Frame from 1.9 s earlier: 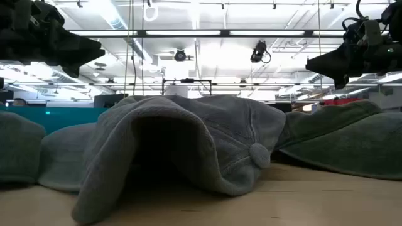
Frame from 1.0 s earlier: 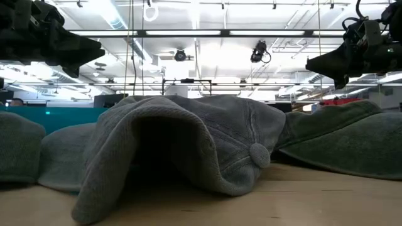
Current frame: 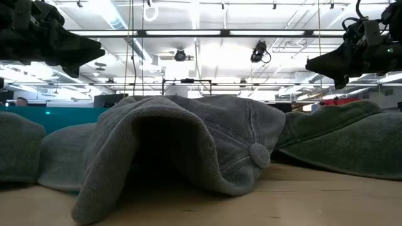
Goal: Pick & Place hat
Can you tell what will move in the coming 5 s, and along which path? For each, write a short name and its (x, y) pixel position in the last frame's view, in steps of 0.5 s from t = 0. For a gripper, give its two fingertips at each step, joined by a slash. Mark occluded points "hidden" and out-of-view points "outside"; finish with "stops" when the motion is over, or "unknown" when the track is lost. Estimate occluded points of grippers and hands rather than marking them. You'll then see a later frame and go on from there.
robot's left gripper: (104, 53)/(101, 46) (104, 53)/(101, 46) (104, 46)/(101, 44) (105, 45)/(102, 36) (105, 21)/(102, 13) (123, 17)/(122, 7) (130, 23)/(130, 13) (133, 28)/(134, 19) (140, 32)/(145, 25) (142, 33)/(146, 24) (140, 38)/(143, 29)
robot's right gripper: (307, 63)/(306, 67) (307, 63)/(306, 67) (307, 63)/(306, 67) (307, 63)/(306, 67) (307, 63)/(306, 67) (307, 63)/(306, 67) (307, 64)/(306, 67) (309, 29)/(309, 32) (267, 41)/(267, 42) (223, 112)/(224, 108) (222, 137)/(224, 134)

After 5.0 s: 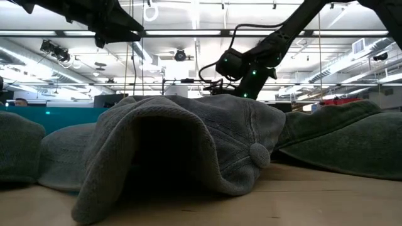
olive green cap: hidden hidden (280, 60) (288, 84) (297, 108) (303, 122) hidden hidden hidden (303, 128) (303, 128)
dark green cap: (345, 139) (345, 139) (345, 139) (345, 139) (345, 139) (345, 139) (345, 139) (345, 139) (345, 139) (340, 148) (319, 83)
robot's left gripper: (140, 38)/(143, 29) (139, 40)/(142, 32) (139, 40)/(142, 32) (139, 42)/(142, 34) (139, 42)/(142, 34) (139, 42)/(142, 34) (139, 43)/(142, 34) (138, 45)/(141, 36) (135, 49)/(139, 41) stops
robot's right gripper: (222, 137)/(224, 134) (230, 122)/(230, 122) (269, 51)/(269, 51) (295, 97)/(295, 97) (298, 122)/(298, 121) (288, 122)/(288, 119) (281, 94)/(279, 91) (325, 19)/(308, 36) (360, 97)/(333, 108) (339, 139)/(328, 139) (315, 70)/(315, 71)

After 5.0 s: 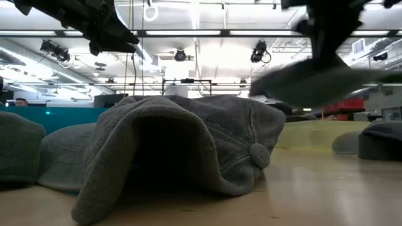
dark green cap: (319, 83) (315, 94) (311, 105) (307, 117) stops
dark green cap: (16, 148) (16, 148) (16, 148) (16, 148) (16, 148) (16, 148) (16, 148) (16, 148) (23, 144) (53, 95) (129, 29)
robot's left gripper: (136, 49)/(139, 41) (136, 49)/(139, 41) (136, 49)/(139, 41) (136, 49)/(139, 41) (137, 46)/(141, 36) (144, 10)/outside (90, 27)/outside outside outside outside (165, 10)/(165, 9)
robot's right gripper: (315, 70)/(315, 71) (311, 53)/(310, 53) (302, 101)/(302, 101) (306, 117)/(304, 114) (294, 95)/(293, 90) (269, 74)/(268, 75) (253, 65)/(252, 67) (252, 63)/(251, 65) (251, 63)/(251, 66) (250, 61)/(250, 63) (246, 34)/(242, 38)

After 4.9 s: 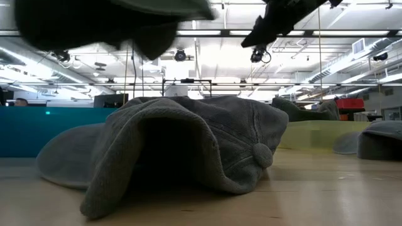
dark green cap: (110, 20) (207, 65) (207, 74) (207, 83) (235, 89) (281, 94) (307, 102) (312, 109) stops
robot's left gripper: outside (212, 52)/(212, 52) (214, 57)/(214, 57) (213, 64)/(213, 64) (211, 74)/(211, 74) (192, 50)/(193, 51) (189, 44)/(190, 44) (185, 46)/(186, 47) (185, 47)/(186, 47) (179, 49)/(180, 50) (177, 50)/(178, 50)
robot's right gripper: (246, 41)/(243, 44) (241, 14)/(236, 18) (216, 56)/(214, 52) (217, 78)/(216, 76) (243, 94)/(242, 94) (297, 70)/(296, 70) (334, 92)/(333, 92) (335, 112)/(333, 111) (336, 103)/(329, 101) (330, 87)/(324, 84) (304, 75)/(303, 74)

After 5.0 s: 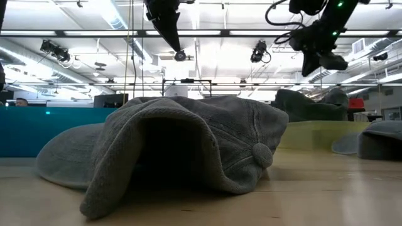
gray cap: (166, 151) (166, 151) (166, 151) (166, 151) (166, 151) (166, 151) (166, 151) (167, 150) (171, 149) (161, 135) (130, 103)
robot's left gripper: (177, 50)/(178, 50) (176, 50)/(177, 50) (174, 50)/(175, 50) (170, 48)/(171, 49) (145, 19)/(146, 16) (175, 27)/(174, 13) (196, 81)/(197, 71) (206, 92)/(202, 69) (203, 120)/(205, 108) (227, 46)/(228, 46) (172, 14)/(172, 14)
robot's right gripper: (304, 75)/(303, 74) (288, 106)/(288, 106) (299, 141)/(299, 141) (298, 93)/(298, 93) (282, 39)/(282, 39) (263, 36)/(262, 36) stops

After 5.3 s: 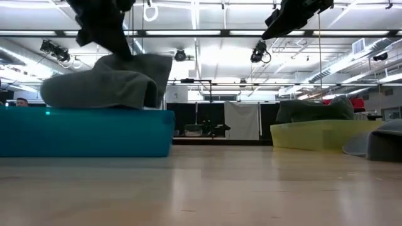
gray cap: (111, 83) (107, 80) (82, 112) (85, 116) (88, 121) stops
gray cap: (381, 143) (381, 143) (381, 143) (381, 143) (381, 143) (380, 143) (380, 143) (371, 131) (310, 94) (219, 67) (175, 62)
robot's left gripper: (132, 59)/(132, 59) (127, 56)/(127, 56) (96, 89)/(96, 88) (96, 97)/(100, 96) (124, 72)/(129, 68) (126, 68)/(131, 63) (126, 68)/(130, 64) (126, 68)/(130, 64) (126, 68)/(130, 64) (136, 23)/(138, 15) outside
robot's right gripper: (263, 37)/(263, 38) (264, 37)/(263, 38) (261, 35)/(261, 36) (259, 45)/(256, 47) (333, 61)/(327, 66) (376, 107)/(366, 108) (393, 130)/(380, 129) (388, 140)/(386, 140) (294, 67)/(294, 67) (195, 27)/(195, 27) (149, 31)/(149, 31)

